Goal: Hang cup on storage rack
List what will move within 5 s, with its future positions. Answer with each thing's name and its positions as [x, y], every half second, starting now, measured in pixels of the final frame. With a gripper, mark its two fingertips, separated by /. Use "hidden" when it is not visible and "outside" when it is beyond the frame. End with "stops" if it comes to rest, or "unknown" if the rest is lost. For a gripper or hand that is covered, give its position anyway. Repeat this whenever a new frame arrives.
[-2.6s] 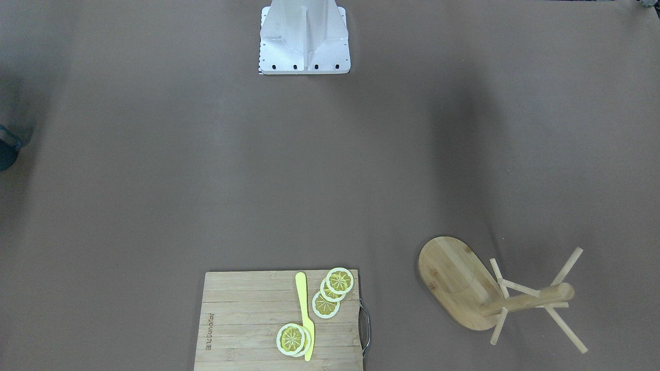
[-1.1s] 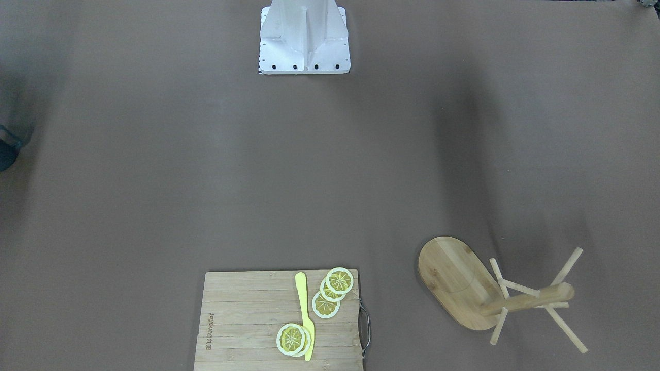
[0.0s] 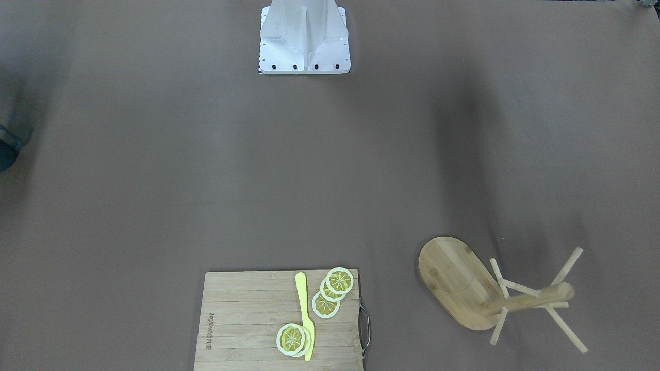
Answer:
blue mug: [2, 154] [2, 154] [2, 154] [2, 154] [2, 154] [2, 154] [6, 159] [22, 164] [86, 166] [180, 160] [259, 155]
robot's right gripper: outside outside outside outside outside outside outside outside [53, 169]/[51, 170] [189, 164]/[187, 166] [257, 158]/[255, 159]

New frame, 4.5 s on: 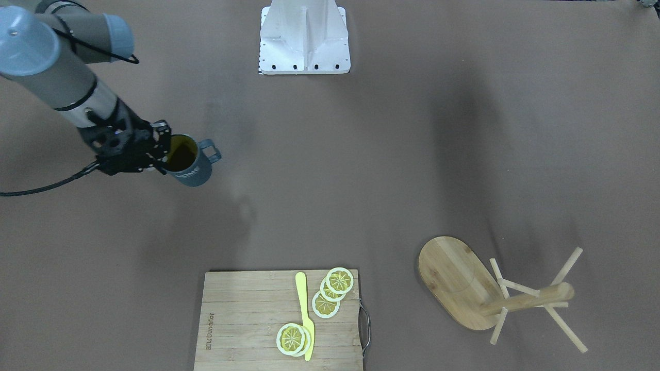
blue mug: [189, 160] [266, 154] [305, 157] [315, 159] stops
robot's left gripper: outside outside outside outside outside/[638, 124] [598, 149]/[566, 128] [520, 160]/[490, 128] [419, 156]/[395, 123] [365, 150]/[344, 119] [352, 150]/[332, 123] [343, 153]/[324, 127]
robot's right gripper: [197, 163]/[195, 165] [263, 159]/[261, 160] [294, 163]/[293, 164] [305, 159]/[299, 164] [298, 154]/[271, 174] [195, 168]/[156, 190] [82, 166]/[41, 185] [22, 158]/outside [1, 152]/outside outside outside

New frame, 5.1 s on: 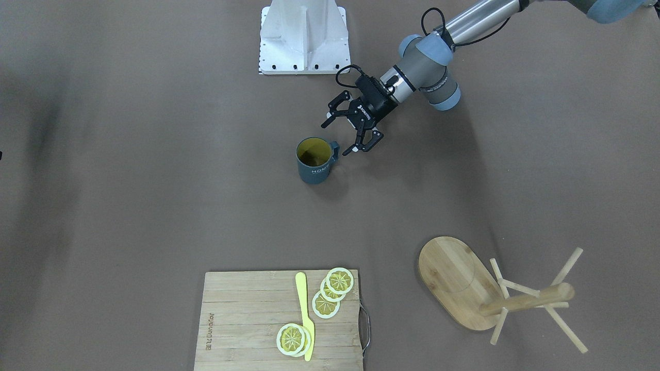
blue mug: [316, 161] [314, 158] [313, 156] [310, 151] [323, 160] [351, 182] [378, 206] [407, 236] [432, 258] [452, 264] [472, 270]
robot's left gripper: [342, 154]/[322, 128] [338, 157]/[320, 135] [328, 149]/[323, 143] [322, 138]/[317, 131] [327, 137]/[322, 129] [355, 159]/[349, 152] [389, 186]/[384, 180] [422, 218]/[420, 216] [432, 225]/[433, 225] [450, 226]/[456, 227] [474, 236]/[482, 237]

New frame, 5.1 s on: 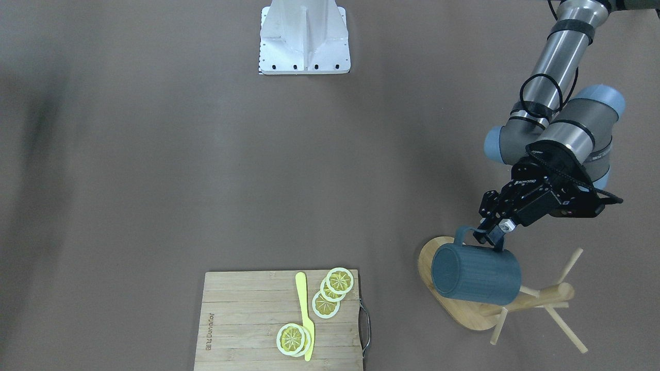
blue mug: [476, 271] [481, 280] [489, 284] [498, 286] [502, 285] [504, 285] [503, 288] [503, 292] stops
robot's left gripper: [477, 240]/[486, 241] [482, 249]/[491, 251] [496, 256]/[507, 259] [501, 256]/[511, 259] [504, 255]/[515, 258] [507, 255]/[519, 258] [500, 246]/[537, 256] [511, 214]/[550, 218] [535, 198]/[562, 183] [585, 195]/[582, 169] outside/[630, 183]

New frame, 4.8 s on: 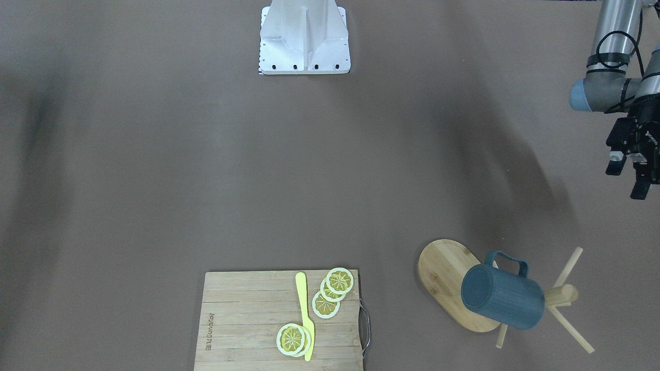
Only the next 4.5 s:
robot's left gripper: [634, 199]/[611, 177] outside/[655, 193] outside outside outside outside outside outside stops

